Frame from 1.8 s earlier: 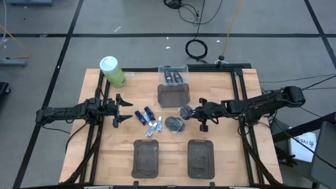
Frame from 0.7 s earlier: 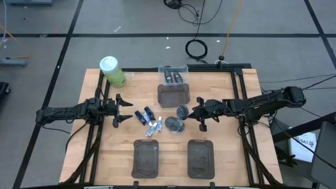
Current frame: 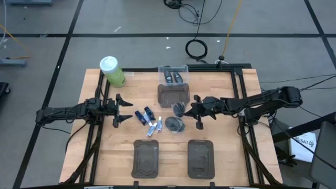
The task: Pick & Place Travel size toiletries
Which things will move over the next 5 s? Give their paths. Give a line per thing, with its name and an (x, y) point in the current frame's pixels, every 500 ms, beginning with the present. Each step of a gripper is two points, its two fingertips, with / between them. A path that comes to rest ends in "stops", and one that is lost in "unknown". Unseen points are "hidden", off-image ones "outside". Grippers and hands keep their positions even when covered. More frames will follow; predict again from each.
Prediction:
black plastic-wrapped round packet: (179, 109) (178, 99) (175, 92) (172, 91) (173, 92) (174, 93) (174, 95) (175, 97) stops
robot's right gripper: (184, 114)/(184, 114) (182, 104)/(182, 104) (179, 96)/(179, 96) (175, 95)/(175, 95) (177, 97)/(177, 97) (178, 98)/(178, 98) (178, 98)/(178, 98) (177, 99)/(178, 97) (176, 102)/(177, 97) (175, 124)/(174, 116) (178, 130)/(177, 123)

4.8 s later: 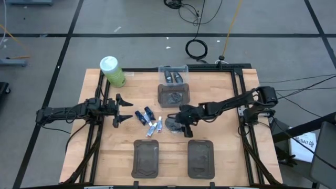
black plastic-wrapped round packet: (173, 124) (173, 122) (173, 120) (174, 119) (175, 119) (176, 119) (176, 118) (177, 117) (177, 116) (177, 108) (179, 99)
robot's right gripper: (176, 130)/(175, 123) (179, 127)/(179, 121) (182, 124)/(181, 120) (182, 122)/(182, 122) (182, 122)/(182, 122) (182, 123)/(182, 123) (181, 123)/(181, 123) (184, 121)/(184, 121) (184, 121)/(184, 121) (183, 113)/(183, 113) (184, 104)/(184, 104)

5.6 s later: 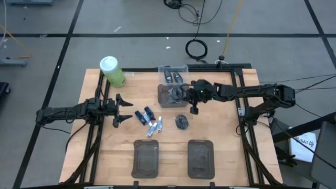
robot's right gripper: (182, 99)/(182, 99) (181, 96)/(181, 96) (181, 98)/(181, 98) (184, 99)/(184, 99) (184, 99)/(184, 99) (183, 99)/(183, 98) (179, 103)/(179, 99) (180, 120)/(180, 112) (184, 125)/(183, 118) (184, 128)/(184, 121) (193, 124)/(194, 118)

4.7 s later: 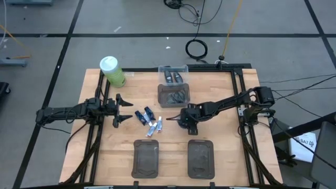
black plastic-wrapped round packet: (184, 122) hidden (197, 113) (197, 112) (196, 112) (196, 112) (196, 112) (196, 112) (196, 112) (195, 111) (192, 109)
robot's right gripper: (187, 125)/(187, 118) (198, 122)/(200, 115) (197, 115)/(200, 109) (195, 120)/(197, 114) (197, 118)/(199, 113) (196, 117)/(197, 115) (196, 117)/(196, 115) (195, 116)/(195, 116) (195, 116)/(195, 116) (195, 115)/(195, 115) (194, 113)/(194, 113)

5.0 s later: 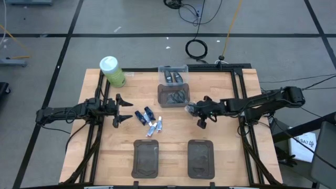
black plastic-wrapped round packet: (192, 109) (188, 110) (184, 111) (184, 119) (184, 121) (184, 116) (183, 111) (181, 103) (178, 95) (174, 89) (169, 92)
robot's right gripper: (194, 113)/(194, 113) (190, 112)/(190, 112) (186, 115)/(186, 115) (187, 123)/(187, 123) (187, 124)/(187, 124) (186, 121)/(186, 121) (186, 117)/(186, 117) (186, 103)/(186, 103) (183, 95)/(183, 95) (175, 93)/(175, 93) (172, 98)/(172, 98)

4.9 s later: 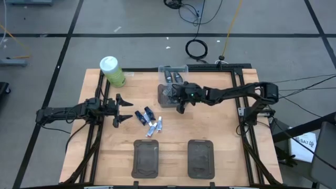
robot's right gripper: (172, 97)/(172, 97) (172, 98)/(172, 98) (172, 98)/(172, 98) (172, 98)/(172, 98) (171, 99)/(172, 97) (171, 98)/(172, 96) (178, 97)/(178, 95) (184, 101)/(184, 99) (194, 106)/(194, 104) (201, 106)/(201, 105) (204, 110)/(204, 108)

